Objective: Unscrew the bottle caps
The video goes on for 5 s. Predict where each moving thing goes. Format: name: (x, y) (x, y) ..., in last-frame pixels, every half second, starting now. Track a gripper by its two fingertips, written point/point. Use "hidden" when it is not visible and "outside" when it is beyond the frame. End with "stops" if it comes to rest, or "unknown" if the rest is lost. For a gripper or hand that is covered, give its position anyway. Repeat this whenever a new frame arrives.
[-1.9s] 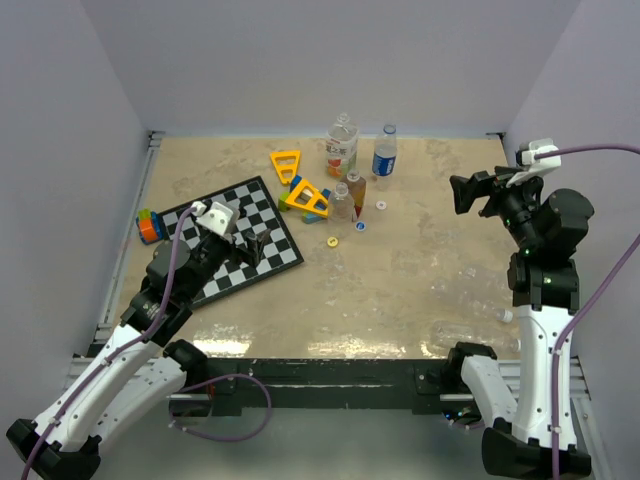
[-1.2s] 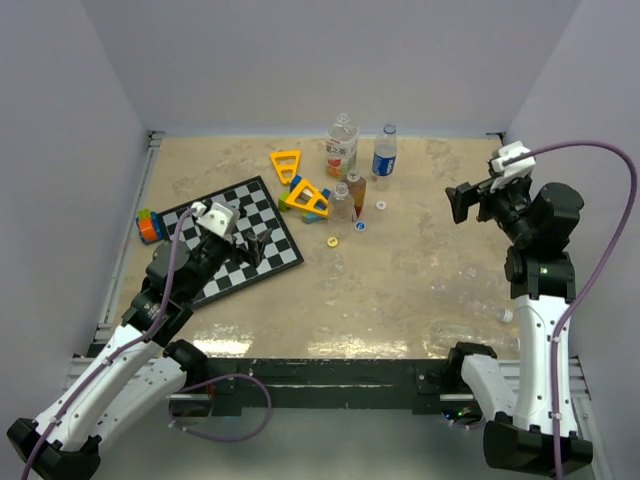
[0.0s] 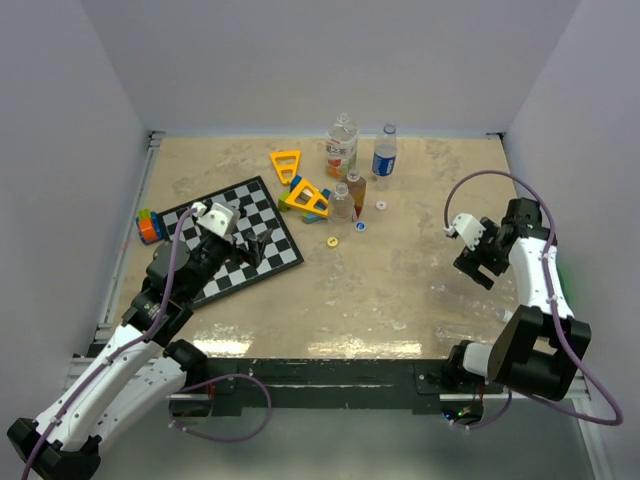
clear plastic bottle with white cap: (484, 279) (480, 266) (472, 242) (445, 236) (418, 241) (414, 247) (415, 246) (416, 244) (394, 254) (370, 271) (367, 285)
robot's left gripper: (235, 207)/(271, 228) (235, 207)/(271, 228) (241, 208)/(275, 231) (292, 235)/(311, 265) (333, 268)/(347, 297) (354, 270)/(374, 292) (399, 272)/(417, 288) (414, 283)/(419, 288) (362, 277)/(369, 284) (322, 308)/(327, 316) (324, 306)/(328, 316)
robot's right gripper: (477, 280)/(494, 252) (475, 288)/(485, 265) (464, 253)/(470, 235) (421, 216)/(430, 198) (402, 237)/(406, 224) (405, 234)/(406, 225) (411, 230)/(412, 222) (413, 228)/(414, 221) (416, 217)/(424, 193) (416, 232)/(424, 192) (388, 268)/(379, 226)

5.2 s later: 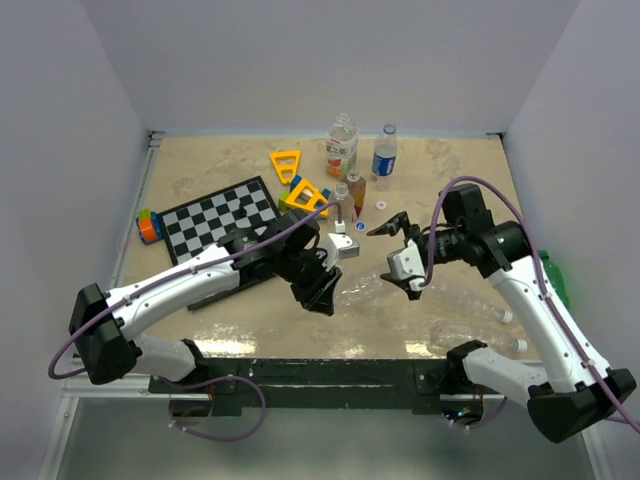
clear plastic bottle with white cap: (368, 287) (370, 274) (372, 274) (373, 273) (369, 257) stops
robot's left gripper: (328, 302)/(332, 312) (330, 288)/(336, 297) (331, 286)/(337, 295) (327, 286)/(333, 294) (287, 251)/(309, 282) (310, 250)/(328, 275) (324, 253)/(333, 265) (328, 255)/(333, 262) (327, 256)/(335, 252) (300, 246)/(323, 248) (294, 240)/(313, 279)
robot's right gripper: (381, 275)/(368, 234) (371, 292)/(358, 253) (367, 282)/(358, 249) (364, 275)/(360, 263) (363, 267)/(362, 250) (361, 271)/(359, 254) (360, 272)/(358, 255) (362, 273)/(359, 256) (366, 271)/(365, 254) stops

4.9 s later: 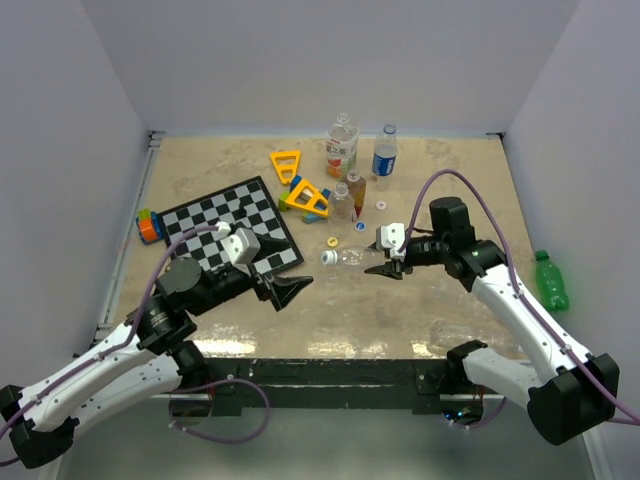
robot's left gripper: (291, 242)/(312, 276) (310, 249)/(321, 291) (316, 247)/(327, 291) (328, 257)/(334, 286) (330, 262)/(333, 274) (325, 261)/(332, 264) (311, 254)/(335, 261) (287, 249)/(307, 280) (325, 256)/(332, 286) (329, 261)/(332, 273) (325, 263)/(331, 271)

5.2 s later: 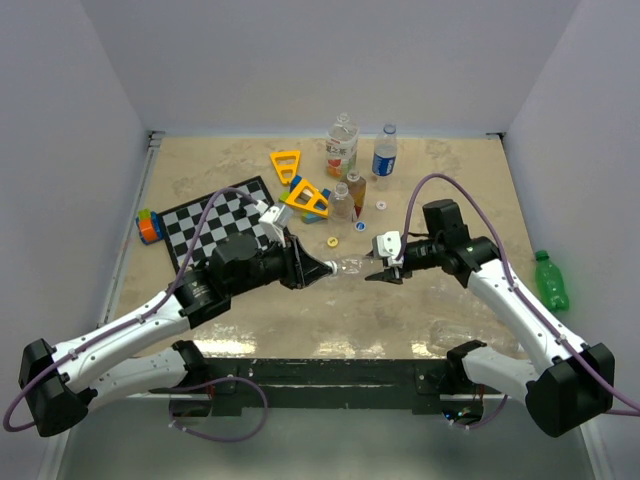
robot's left gripper: (323, 264)/(329, 267) (321, 264)/(327, 265) (308, 258)/(332, 270) (297, 249)/(316, 285) (308, 245)/(321, 286) (311, 246)/(322, 288) (322, 255)/(329, 287) (326, 256)/(332, 281) (328, 263)/(330, 274) (327, 260)/(334, 263) (311, 251)/(335, 258)

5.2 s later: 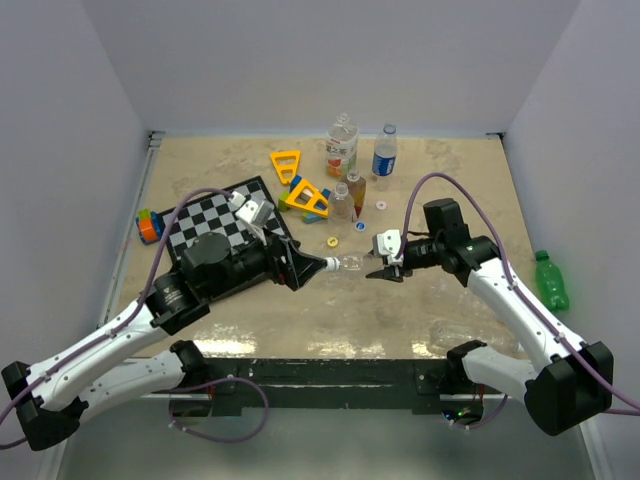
robot's left gripper: (300, 244)/(326, 261) (301, 250)/(316, 292) (311, 248)/(323, 291) (313, 250)/(323, 294) (315, 251)/(325, 295) (319, 253)/(328, 297) (320, 253)/(328, 297) (322, 256)/(331, 298) (327, 257)/(334, 292) (327, 256)/(333, 276) (330, 257)/(334, 262)

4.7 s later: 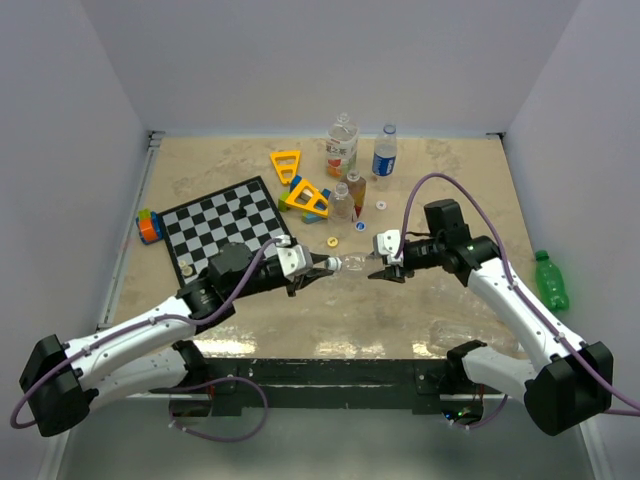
robot's left gripper: (331, 263)/(332, 268) (331, 253)/(338, 255) (319, 250)/(341, 250) (310, 251)/(326, 285) (326, 256)/(331, 289) (332, 258)/(335, 273) (328, 261)/(334, 266) (327, 263)/(334, 261) (323, 263)/(329, 259) (320, 264)/(331, 258) (288, 251)/(312, 256)

